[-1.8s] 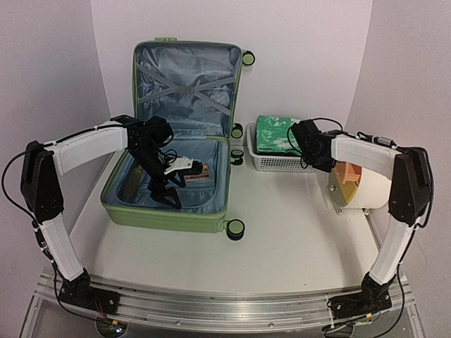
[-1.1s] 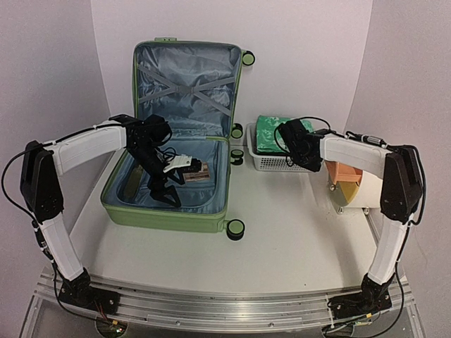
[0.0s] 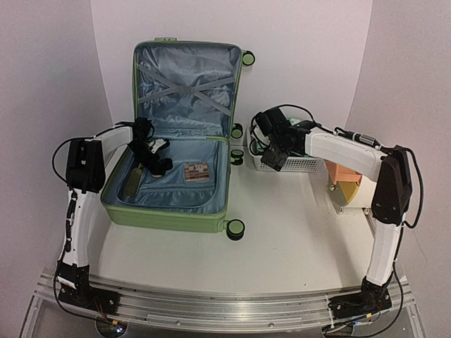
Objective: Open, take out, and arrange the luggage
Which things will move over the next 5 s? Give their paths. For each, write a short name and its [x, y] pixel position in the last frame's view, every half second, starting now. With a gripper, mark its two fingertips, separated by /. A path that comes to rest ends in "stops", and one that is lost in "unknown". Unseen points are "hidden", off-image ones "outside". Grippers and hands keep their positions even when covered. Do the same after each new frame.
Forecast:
round powder compact with black lid: [157, 173] [157, 173] [157, 173] [168, 152] [175, 150] [178, 151] [208, 146] [282, 133] [357, 120] [348, 138] [342, 147]
robot's left gripper: [150, 165]/[163, 174] [155, 172]/[163, 178] [154, 172]/[161, 180] [163, 143]/[163, 157] [178, 144]/[176, 160] [181, 145]/[178, 161] [182, 140]/[178, 164] [178, 117]/[178, 143] [179, 128]/[178, 152] stops
robot's right gripper: [274, 159]/[289, 136] [272, 160]/[287, 137] [260, 163]/[279, 144] [207, 125]/[224, 133] [183, 143]/[194, 156] [180, 147]/[184, 154] [181, 149]/[184, 154] [258, 120]/[261, 127] [357, 116]/[361, 122] [349, 133]/[354, 138] [340, 146]/[345, 150]

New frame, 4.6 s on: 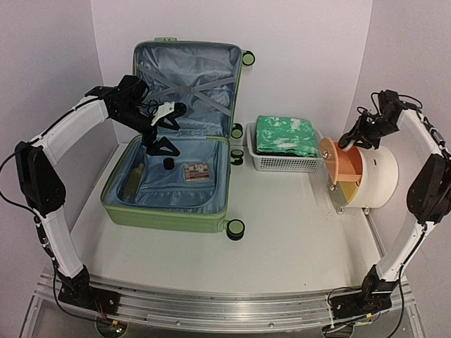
round powder compact with black lid: [346, 142] [341, 149] [339, 149] [340, 152] [338, 153] [337, 154] [337, 154] [337, 154] [337, 154] [337, 154] hidden
small black jar: [168, 163] [168, 163] [168, 163] [168, 163] [168, 163] [168, 163] [168, 163] [169, 163] [169, 161] [173, 148] [188, 141]
robot's left gripper: [179, 129]/[178, 153] [179, 128]/[179, 153] [179, 128]/[179, 152] [179, 128]/[179, 152] [170, 133]/[178, 149] [159, 151]/[173, 158] [160, 164]/[176, 170] [164, 162]/[173, 166] [167, 165]/[173, 170] [176, 141]/[175, 151] [194, 136]/[189, 147]
robot's right gripper: [347, 138]/[352, 142] [338, 147]/[343, 151] [333, 142]/[341, 149] [335, 133]/[348, 138] [331, 114]/[345, 118] [300, 91]/[314, 96] [282, 92]/[297, 96] [282, 94]/[296, 98] [279, 98]/[293, 102] [232, 111]/[249, 123] [190, 132]/[200, 148]

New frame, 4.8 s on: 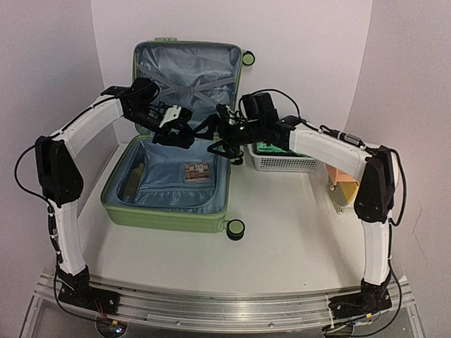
small black jar: [187, 140] [189, 142] [192, 143] [216, 144] [321, 136] [351, 150] [347, 160] [344, 161] [343, 162] [341, 163] [340, 164]
robot's left gripper: [192, 133]/[188, 145] [195, 137]/[190, 148] [196, 137]/[192, 148] [196, 124]/[190, 150] [188, 117]/[184, 142] stops
robot's right gripper: [193, 134]/[209, 148] [190, 132]/[198, 146] [188, 140]/[191, 146] [217, 141]/[220, 147] [339, 112]/[342, 120] [349, 149]/[353, 157] [341, 157]/[346, 164] [336, 160]/[342, 167] [333, 159]/[340, 165] [333, 159]/[342, 167] [332, 161]/[345, 169]

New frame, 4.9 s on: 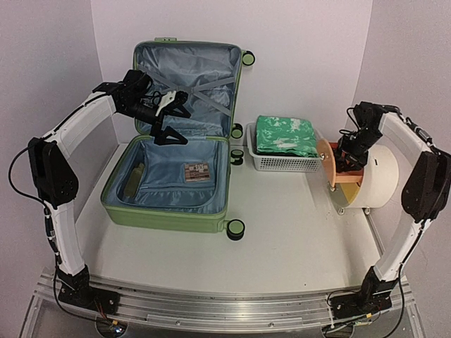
round cream drawer cabinet: [365, 175] [366, 177] [367, 179] [367, 180] [369, 181] [370, 183] [368, 181] stops
yellow drawer: [349, 180] [350, 182] [350, 183] [351, 185] [352, 186] [354, 188] [352, 186] stops
robot's right gripper: [332, 161]/[345, 169] [332, 159]/[345, 165] [332, 163]/[345, 170] [329, 156]/[350, 170] [330, 154]/[350, 169] [337, 151]/[354, 170] [335, 142]/[349, 163] [330, 136]/[342, 158] [329, 126]/[337, 150] [314, 94]/[325, 113] [277, 141]/[283, 139]

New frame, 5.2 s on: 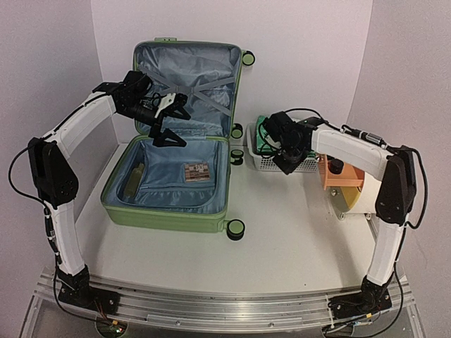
orange drawer: [340, 165] [341, 165] [345, 165] [358, 165] [358, 165] [358, 165] [358, 165] [358, 165] [357, 165] [348, 163] [347, 163]
round cream drawer cabinet: [366, 180] [366, 180] [366, 180] [366, 180] [366, 180] [366, 180] [366, 180] [366, 180] [366, 180] [358, 177] [357, 178]
yellow drawer: [350, 183] [350, 183] [350, 183] [350, 183] [350, 183] [350, 183] [350, 183] [350, 183] [347, 182] [333, 177] [329, 176]
robot's right gripper: [289, 164]/[294, 158] [312, 169]/[315, 162] [324, 169]/[325, 162] [350, 172]/[352, 165] [345, 171]/[349, 160] [336, 187]/[341, 169] [341, 186]/[344, 174] [341, 179]/[343, 174] [337, 178]/[339, 173] [317, 173]/[318, 168] [312, 173]/[314, 168]

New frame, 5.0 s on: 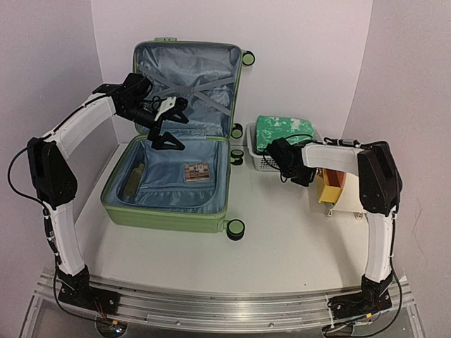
frosted bottle with gold cap: [133, 181] [133, 181] [133, 181] [133, 181] [134, 181] [138, 177] [142, 154] [158, 159] [168, 159] [177, 150] [192, 148]
robot's left gripper: [188, 122]/[184, 147] [184, 133]/[184, 155] [148, 158]/[164, 167] [130, 175]/[144, 182] [133, 181]/[142, 184] [137, 181]/[145, 182] [140, 155]/[148, 156] [160, 160]/[165, 163] [172, 160]/[175, 163] [179, 150]/[182, 153] [182, 121]/[188, 132]
robot's right gripper: [312, 173]/[314, 168] [302, 178]/[308, 162] [285, 168]/[297, 149] [276, 171]/[288, 152] [271, 174]/[283, 154] [268, 171]/[283, 152] [258, 162]/[276, 145] [190, 123]/[206, 129] [174, 143]/[186, 153] [178, 136]/[183, 140] [201, 126]/[211, 128]

